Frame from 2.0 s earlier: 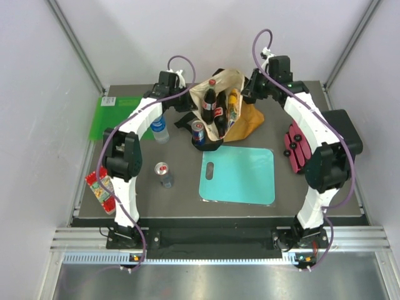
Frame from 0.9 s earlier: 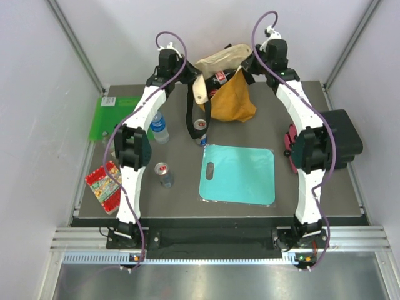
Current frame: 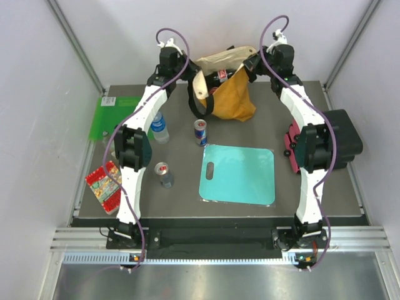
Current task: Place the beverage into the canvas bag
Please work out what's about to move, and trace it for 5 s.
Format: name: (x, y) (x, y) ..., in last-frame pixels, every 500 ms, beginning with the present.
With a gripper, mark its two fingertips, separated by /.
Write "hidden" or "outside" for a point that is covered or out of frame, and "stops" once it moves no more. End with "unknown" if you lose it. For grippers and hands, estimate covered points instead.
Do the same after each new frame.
orange canvas bag: (224, 85) (223, 84) (221, 86) (219, 93) stops
glass cola bottle: (221, 76) (220, 76) (218, 78) (216, 82) stops
robot's left gripper: (198, 67)/(198, 67) (197, 67)/(197, 67) (196, 72)/(197, 72) (186, 59)/(192, 56) (172, 63)/(185, 58) (151, 99)/(167, 91) (138, 112)/(157, 105) (130, 113)/(150, 105) (131, 116)/(150, 109) (133, 121)/(152, 114) (140, 122)/(158, 115)
robot's right gripper: (245, 62)/(245, 62) (243, 62)/(243, 62) (245, 60)/(250, 62) (246, 68)/(255, 69) (206, 108)/(218, 104) (190, 131)/(205, 126) (191, 134)/(206, 131) (192, 134)/(208, 130) (191, 130)/(206, 127) (197, 135)/(207, 132) (193, 128)/(204, 124)

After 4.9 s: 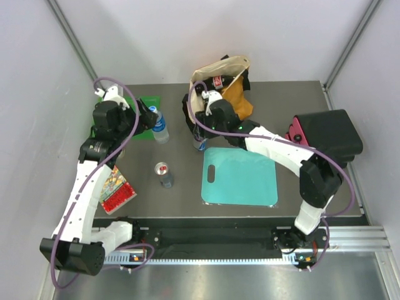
blue Red Bull can: (199, 137) (200, 112) (216, 77) (216, 91) hidden hidden hidden hidden hidden hidden hidden
robot's left gripper: (138, 122)/(156, 115) (141, 121)/(159, 114) (142, 124)/(158, 116) (138, 125)/(154, 116) (131, 129)/(147, 118) (126, 128)/(144, 117) (116, 117)/(137, 108) (124, 112)/(144, 103) (123, 98)/(138, 86) (115, 94)/(131, 82) (119, 113)/(133, 100)
robot's right gripper: (195, 132)/(206, 128) (192, 102)/(203, 98) (210, 64)/(222, 61) (221, 74)/(231, 68) (222, 84)/(231, 77) (220, 87)/(231, 80) (215, 84)/(227, 76) (181, 119)/(192, 109) (160, 158)/(170, 141) (156, 176)/(166, 159) (154, 178)/(164, 164)

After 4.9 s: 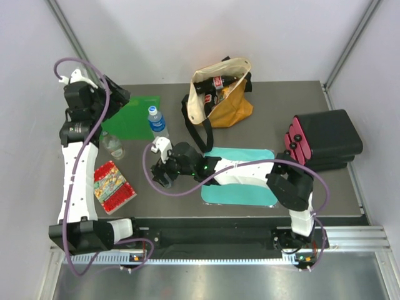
silver can: (164, 175) (167, 177) (171, 159) (203, 106) hidden hidden hidden hidden hidden (211, 97) (211, 97)
robot's left gripper: (114, 106)/(129, 93) (131, 132)/(144, 120) (139, 141)/(152, 131) (157, 147)/(169, 141) (156, 155)/(171, 151) (156, 155)/(170, 152) (155, 155)/(170, 152) (154, 155)/(169, 152) (150, 155)/(166, 151) (142, 153)/(159, 148) (132, 138)/(149, 131)
robot's right gripper: (153, 178)/(163, 163) (160, 176)/(166, 167) (161, 161)/(169, 151) (203, 94)/(214, 87) (211, 80)/(222, 74) (219, 77)/(228, 70) (224, 83)/(232, 75) (224, 88)/(233, 79) (224, 91)/(236, 79) (222, 87)/(237, 76) (218, 136)/(237, 126)

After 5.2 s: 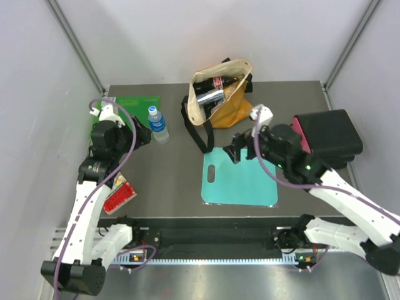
blue-label water bottle: (158, 125) (158, 125) (158, 125) (158, 125) (153, 133) (157, 131) (162, 129) (158, 135) (156, 120) (169, 98) (187, 85)
robot's left gripper: (133, 137)/(150, 130) (135, 132)/(154, 126) (141, 124)/(160, 119) (149, 118)/(162, 116) (146, 124)/(156, 122) (144, 124)/(154, 121) (148, 120)/(157, 116) (143, 128)/(152, 124) (139, 113)/(148, 108) (152, 92)/(159, 85) (178, 79)/(183, 73)
robot's right gripper: (224, 147)/(244, 135) (246, 155)/(266, 142) (244, 153)/(265, 141) (244, 153)/(265, 141) (244, 153)/(265, 141) (244, 153)/(265, 141) (239, 100)/(258, 103) (207, 91)/(226, 91) (214, 102)/(229, 109) (222, 105)/(227, 107) (220, 104)/(220, 104)

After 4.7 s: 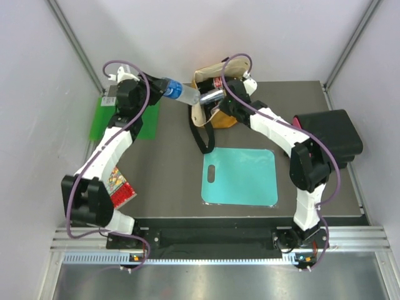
blue Red Bull can: (218, 107) (217, 107) (216, 107) (216, 108) (215, 109) (215, 110) (214, 109) (211, 106) hidden hidden (207, 105)
silver can: (212, 96) (211, 97) (209, 97) (209, 98) (208, 99) (207, 98) (204, 98) (203, 95) (203, 87) (204, 83) (202, 91)
blue-label water bottle: (178, 91) (192, 81) (206, 71) (217, 83) (225, 90) (222, 94) (221, 94) (220, 91) (221, 83) (221, 81) (220, 92)
robot's left gripper: (162, 87)/(167, 80) (187, 71)/(193, 65) (189, 66)/(196, 59) (204, 79)/(210, 73) (210, 84)/(219, 76) (205, 85)/(217, 77) (180, 88)/(197, 81) (171, 106)/(186, 99) (189, 99)/(189, 99) (194, 84)/(196, 83) (154, 89)/(169, 83)
robot's right gripper: (222, 106)/(222, 106) (219, 104)/(219, 104) (219, 103)/(219, 103) (221, 105)/(221, 105) (221, 105)/(221, 105) (222, 106)/(223, 107) (222, 104)/(222, 104) (217, 96)/(217, 96) (215, 92)/(215, 92) (222, 80)/(222, 80) (217, 91)/(218, 91)

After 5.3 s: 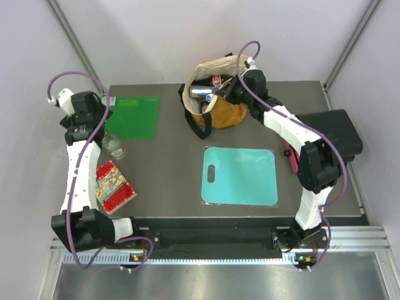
clear glass bottle: (112, 145) (112, 145) (112, 145) (112, 144) (113, 144) (125, 141) (138, 110) (164, 88) (189, 76) hidden hidden
robot's left gripper: (86, 129)/(102, 113) (95, 151)/(110, 135) (102, 153)/(116, 139) (106, 151)/(117, 141) (106, 152)/(119, 142) (119, 143)/(133, 135) (129, 110)/(144, 103) (157, 86)/(173, 80) (185, 77)/(200, 73) (206, 74)/(221, 72) (203, 72)/(219, 71)

